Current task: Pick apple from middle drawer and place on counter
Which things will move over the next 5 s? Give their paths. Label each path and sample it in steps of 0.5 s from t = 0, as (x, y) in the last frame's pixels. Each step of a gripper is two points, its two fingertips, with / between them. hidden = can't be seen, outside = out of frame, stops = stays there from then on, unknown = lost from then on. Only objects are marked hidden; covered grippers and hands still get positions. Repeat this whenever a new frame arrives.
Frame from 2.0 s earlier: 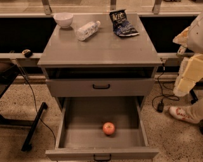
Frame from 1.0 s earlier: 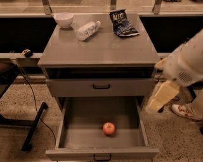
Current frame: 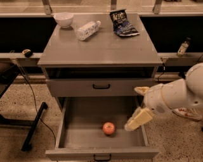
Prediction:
robot gripper: (126, 129)/(135, 89) (116, 132)/(125, 97) (115, 133)/(123, 98) (113, 134)/(123, 102) (112, 134)/(122, 105) (111, 136)/(120, 107) (108, 138)/(117, 110) (106, 140)/(113, 112) (105, 141)/(112, 114) (105, 142)/(111, 117) (104, 139)/(108, 120)

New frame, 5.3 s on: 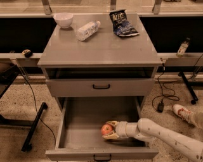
red apple: (107, 130) (108, 128) (111, 125) (114, 121) (115, 120) (115, 112) (117, 99) (116, 84) (113, 72) (109, 65) (114, 53)
robot gripper: (103, 137)/(106, 122) (103, 135)/(107, 121) (107, 132)/(109, 117) (109, 129)/(112, 112) (110, 128)/(112, 111) (111, 121)/(112, 103) (113, 109)/(112, 90) (113, 94)/(111, 75) (110, 82)/(107, 64) (107, 74)/(104, 56) (111, 62)/(109, 44)

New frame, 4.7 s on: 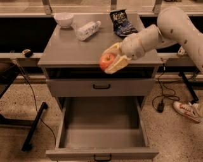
red apple: (108, 62) (116, 48) (125, 42) (130, 42) (130, 46) (129, 49) (129, 50) (130, 50) (132, 51) stops
robot gripper: (106, 72)/(103, 54) (113, 57)/(112, 39) (120, 50)/(122, 33) (125, 50)/(129, 34) (124, 52)/(129, 37) (124, 54)/(128, 41) (123, 55)/(128, 43) (123, 56)/(129, 42) (123, 58)/(132, 40) (131, 58)/(144, 31) (147, 53)/(163, 23)

